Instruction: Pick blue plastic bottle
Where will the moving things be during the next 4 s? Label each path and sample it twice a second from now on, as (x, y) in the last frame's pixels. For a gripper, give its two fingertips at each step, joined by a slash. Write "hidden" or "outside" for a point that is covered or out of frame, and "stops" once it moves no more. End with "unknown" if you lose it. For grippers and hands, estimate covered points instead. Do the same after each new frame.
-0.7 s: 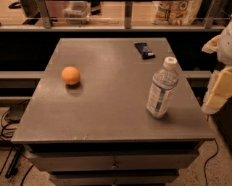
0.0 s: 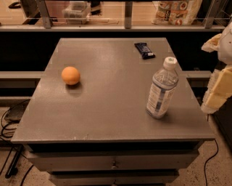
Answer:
clear plastic bottle with blue and white label: (162, 89) (162, 89) (162, 89) (162, 89) (163, 86) (166, 81) (168, 76) (179, 49) (188, 25)
robot gripper: (202, 48)/(204, 109) (194, 53)/(198, 112) (181, 56)/(186, 112) (166, 57)/(172, 110) (160, 58)/(165, 101) (158, 59)/(161, 89) (156, 60)/(157, 77) (166, 31)/(168, 49) (178, 4)/(178, 23)

